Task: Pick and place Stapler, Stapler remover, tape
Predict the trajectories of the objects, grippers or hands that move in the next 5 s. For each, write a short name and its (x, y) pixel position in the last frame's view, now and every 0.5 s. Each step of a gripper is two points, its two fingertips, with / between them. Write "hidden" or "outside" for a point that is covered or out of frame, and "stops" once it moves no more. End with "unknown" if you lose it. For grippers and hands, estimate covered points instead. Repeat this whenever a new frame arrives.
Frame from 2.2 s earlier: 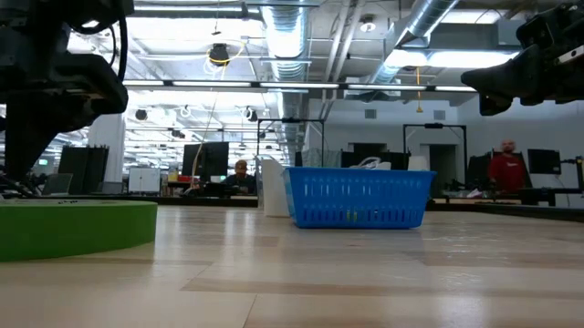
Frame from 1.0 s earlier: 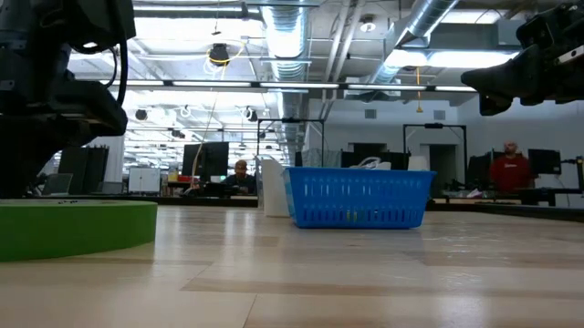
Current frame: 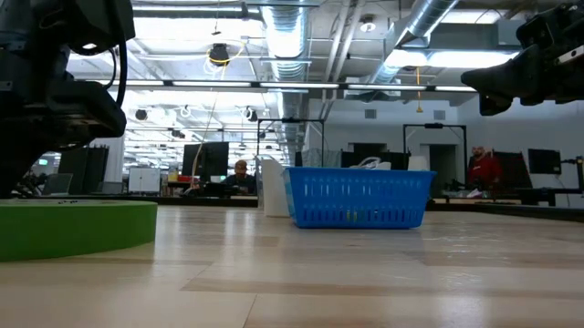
small metal staple remover: hidden hidden hidden hidden hidden (27, 196) (113, 152) (194, 110) (249, 77) (276, 78) (286, 115)
robot's left gripper: outside outside outside outside outside (10, 192)/(10, 192) (80, 151)/(80, 151) (186, 108)/(186, 107) (237, 84)/(237, 84) (272, 78)/(272, 78) (278, 118)/(278, 118)

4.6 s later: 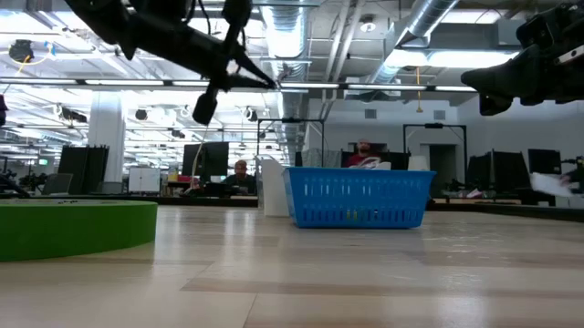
small metal staple remover: (281, 78) (287, 124) (287, 133) hidden hidden hidden hidden hidden hidden hidden hidden
robot's left gripper: (275, 85)/(275, 85) (278, 126)/(278, 126) (277, 139)/(277, 138) (274, 144)/(286, 127) (272, 85)/(278, 63) (245, 55)/(245, 32) (217, 78)/(211, 44) (176, 76)/(158, 34) (171, 93)/(161, 54) (142, 115)/(128, 78) (110, 154)/(84, 133)

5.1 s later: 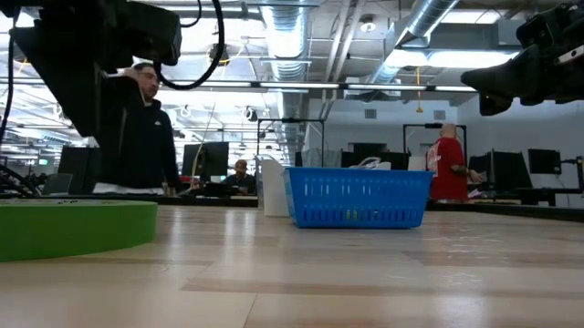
green tape roll: (57, 229) (57, 229) (57, 229) (57, 229) (57, 229) (57, 229) (54, 217) (78, 149) (155, 60) (203, 34) (262, 33)
robot's left gripper: (111, 155)/(88, 135) (100, 192)/(83, 180) (87, 200)/(75, 188) (71, 200)/(58, 186) (61, 227)/(49, 228) (56, 224)/(50, 222) (50, 224)/(46, 222) (80, 181)/(80, 175) (147, 112)/(152, 100) (211, 82)/(214, 69) (256, 71)/(258, 63)

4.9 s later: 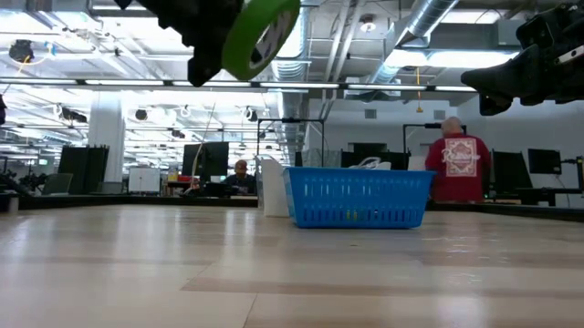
green tape roll: (261, 33) (266, 36) (270, 13) (272, 0) (287, 20) (299, 74) (302, 115) (302, 138) hidden hidden hidden
robot's left gripper: (256, 69)/(258, 59) (261, 63)/(263, 56) (269, 31)/(270, 25) (268, 14)/(270, 9) (275, 37)/(278, 33) (288, 83)/(291, 81) (290, 118)/(293, 117) (290, 147)/(293, 146) (289, 149)/(292, 149) (282, 151)/(291, 151) (279, 120)/(289, 117)

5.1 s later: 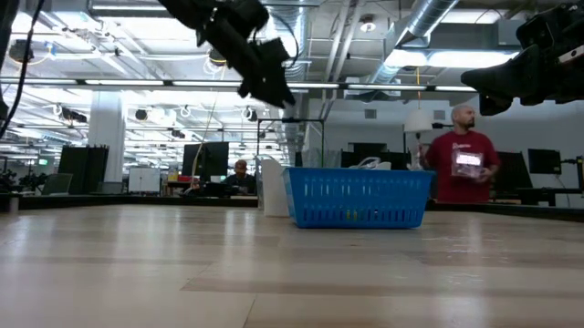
robot's left gripper: (283, 108)/(292, 105) (289, 84)/(291, 80) (241, 88)/(240, 88) (192, 102)/(192, 102) (184, 100)/(184, 100) (184, 97)/(184, 97) (172, 86)/(171, 86) (164, 72)/(163, 72) (153, 70)/(153, 70) (145, 71)/(145, 71) (139, 74)/(139, 74)

